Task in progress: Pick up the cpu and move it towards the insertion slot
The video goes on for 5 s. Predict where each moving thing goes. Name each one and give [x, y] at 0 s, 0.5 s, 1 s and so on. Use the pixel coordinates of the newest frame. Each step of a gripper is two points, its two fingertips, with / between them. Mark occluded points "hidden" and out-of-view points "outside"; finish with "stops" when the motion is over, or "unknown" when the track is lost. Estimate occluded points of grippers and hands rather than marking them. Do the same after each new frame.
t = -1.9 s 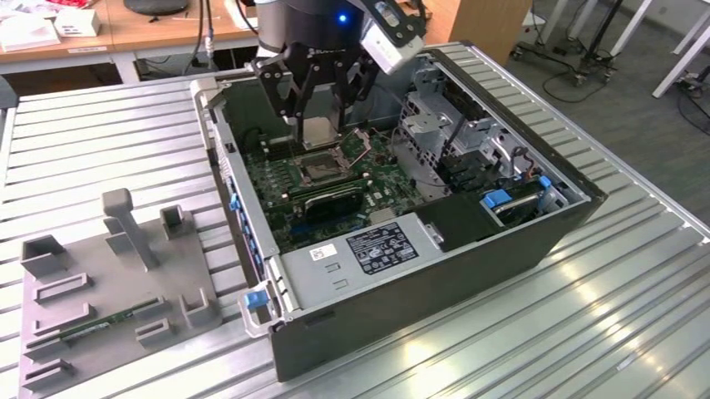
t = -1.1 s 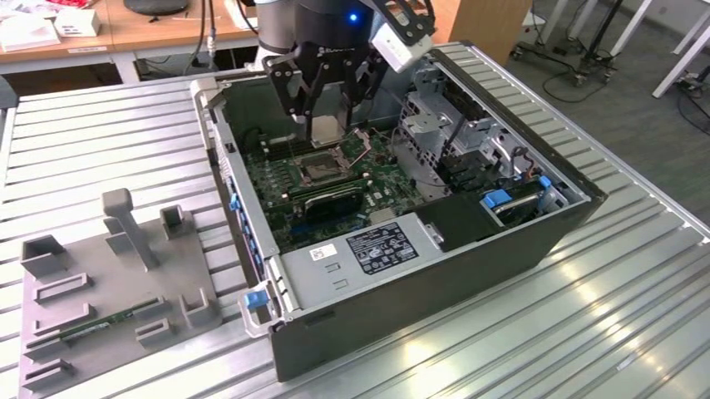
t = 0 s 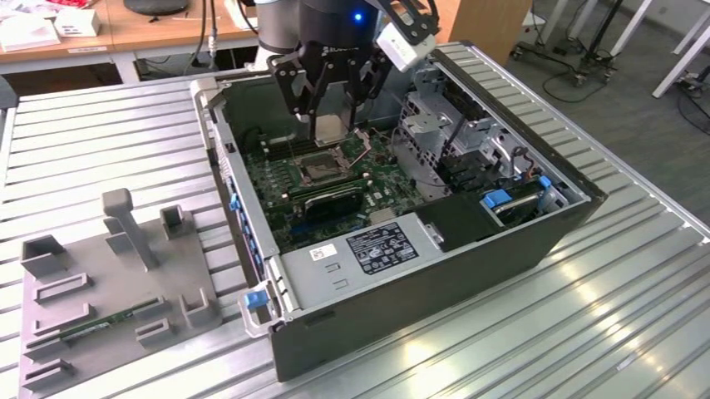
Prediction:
square silver CPU: [331, 129] [332, 129] [335, 128] [339, 127] [343, 126] [346, 126] [347, 126] [348, 125] stops
gripper: [383, 184]/[354, 192] [383, 184]/[354, 192] [386, 183]/[357, 192] [389, 182]/[361, 191] [393, 182]/[364, 190] [395, 181]/[368, 189] stops

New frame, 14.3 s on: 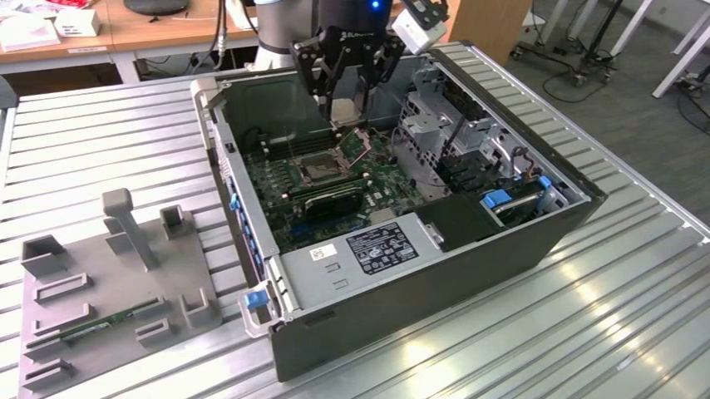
square silver CPU: [346, 112] [345, 111] [345, 111] [344, 111] [340, 110] [336, 110] [333, 109] [330, 109] stops
gripper: [393, 165]/[366, 172] [392, 164]/[365, 171] [392, 164]/[365, 171] [391, 164]/[365, 171] [389, 162]/[362, 169] [384, 160]/[358, 166] [379, 158]/[353, 164] [376, 157]/[351, 163] [374, 155]/[349, 161] stops

